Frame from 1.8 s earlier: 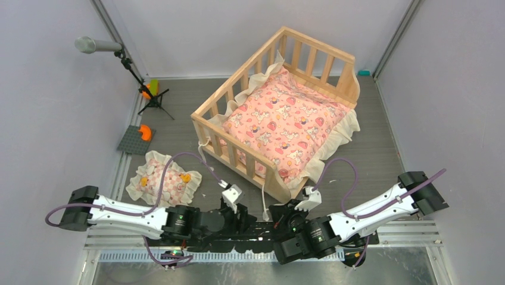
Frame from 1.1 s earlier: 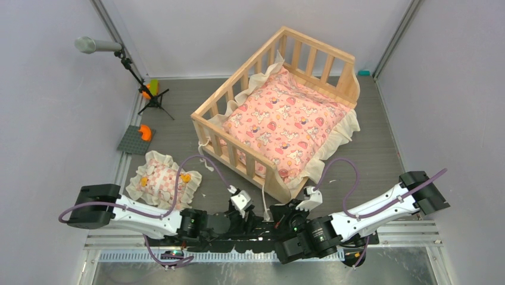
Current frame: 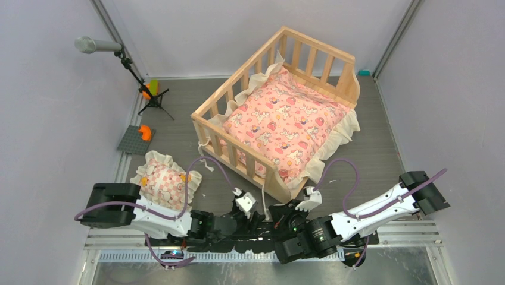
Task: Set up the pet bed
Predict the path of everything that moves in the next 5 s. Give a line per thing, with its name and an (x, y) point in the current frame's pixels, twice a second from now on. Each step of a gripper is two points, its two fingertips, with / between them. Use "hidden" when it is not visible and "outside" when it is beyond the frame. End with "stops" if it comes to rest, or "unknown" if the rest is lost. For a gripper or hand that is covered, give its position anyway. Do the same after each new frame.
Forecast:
robot's left gripper: (256, 203)/(266, 214) (259, 203)/(270, 215) (262, 202)/(272, 215) (265, 204)/(269, 209) (267, 207)/(267, 207) (260, 207)/(260, 208) (261, 207)/(262, 208) (251, 212)/(251, 213) (253, 210)/(253, 210) (256, 207)/(257, 207) (258, 208)/(258, 209)
robot's right gripper: (271, 207)/(272, 207) (271, 207)/(272, 207) (272, 207)/(272, 207) (272, 207)/(273, 207) (273, 207)/(274, 207) (271, 206)/(278, 207) (273, 211)/(278, 211) (278, 214)/(284, 212) (278, 216)/(284, 214) (267, 221)/(275, 219) (262, 218)/(270, 216)

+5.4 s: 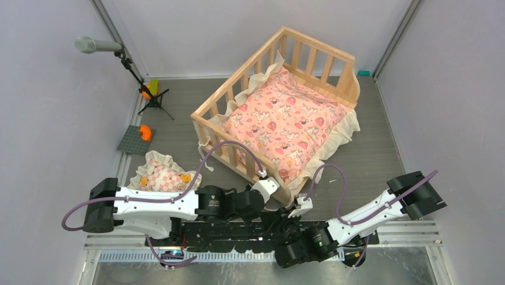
robot's right gripper: (261, 212)/(268, 211) (259, 212)/(264, 211) (261, 212)/(261, 212) (261, 217)/(261, 217) (264, 220)/(271, 218) (278, 217)/(287, 214) (273, 206)/(284, 205) (268, 206)/(276, 208) (276, 207)/(284, 209) (274, 205)/(281, 206) (275, 203)/(282, 204)

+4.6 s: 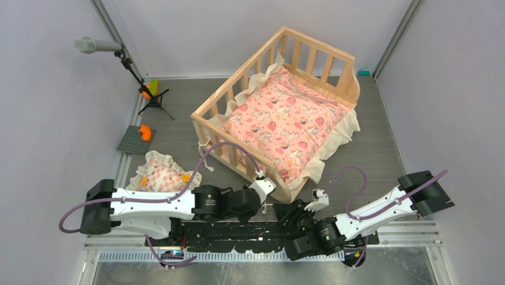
robot's left gripper: (255, 211)/(255, 211) (255, 211)/(255, 212) (256, 213)/(256, 214) (258, 216)/(258, 217) (262, 216)/(262, 217) (268, 212)/(269, 213) (273, 208)/(273, 209) (281, 202)/(281, 203) (285, 197)/(285, 197) (290, 192)/(290, 193) (293, 192)/(294, 192)
robot's right gripper: (275, 204)/(282, 206) (275, 203)/(282, 204) (276, 203)/(283, 203) (277, 201)/(285, 201) (289, 194)/(298, 194) (295, 193)/(298, 194) stops

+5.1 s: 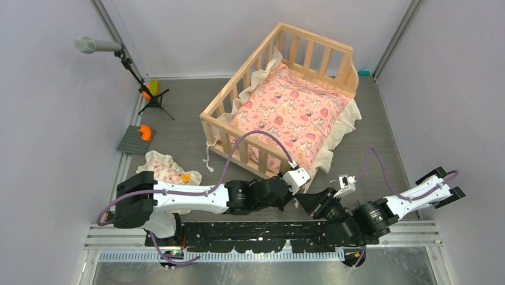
robot's right gripper: (296, 195)/(297, 195) (296, 194)/(301, 195) (303, 191)/(312, 192) (310, 196)/(313, 196) (318, 201)/(320, 201) (319, 199)/(323, 200) (319, 196)/(322, 198) (313, 196)/(315, 198) (310, 192)/(313, 193) (307, 190)/(310, 191) (307, 189)/(310, 190)

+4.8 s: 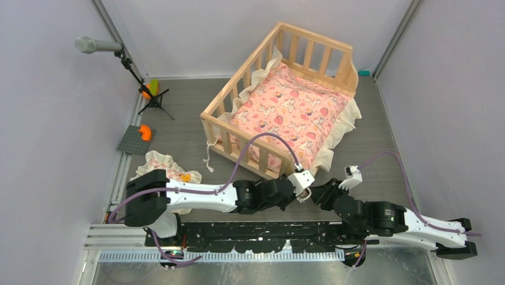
robot's left gripper: (294, 191)/(294, 192) (295, 187)/(295, 187) (296, 187)/(296, 187) (298, 187)/(298, 188) (301, 187)/(301, 187) (301, 187)/(301, 187) (304, 191)/(304, 191) (305, 190)/(305, 191) (306, 190)/(306, 191) (307, 192)/(307, 193) (308, 191)/(308, 195)

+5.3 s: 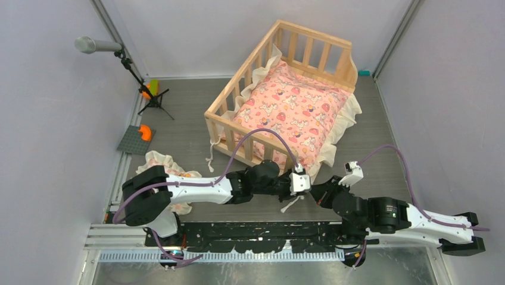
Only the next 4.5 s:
wooden pet bed frame: (281, 106) (281, 106) (281, 106) (281, 106) (281, 106) (281, 106) (281, 106) (279, 107) (267, 114) (259, 119)
pink ruffled mattress with ties: (290, 116) (290, 116) (290, 116) (290, 116) (290, 116) (290, 116) (290, 116) (289, 117) (278, 123) (271, 128)
robot's left gripper: (306, 187)/(306, 193) (302, 184)/(303, 186) (268, 169)/(271, 172) (240, 160)/(246, 164) (216, 161)/(224, 165) (203, 170)/(211, 173) (202, 171)/(210, 175) (201, 172)/(210, 175) (200, 173)/(209, 176) (199, 175)/(206, 178)
robot's right gripper: (310, 187)/(310, 187) (314, 187)/(314, 187) (319, 182)/(326, 184) (318, 169)/(331, 169) (275, 153)/(296, 136) (261, 143)/(275, 122) (256, 147)/(261, 137) (256, 145)/(259, 141) (254, 158)/(256, 153) (253, 174)/(253, 167)

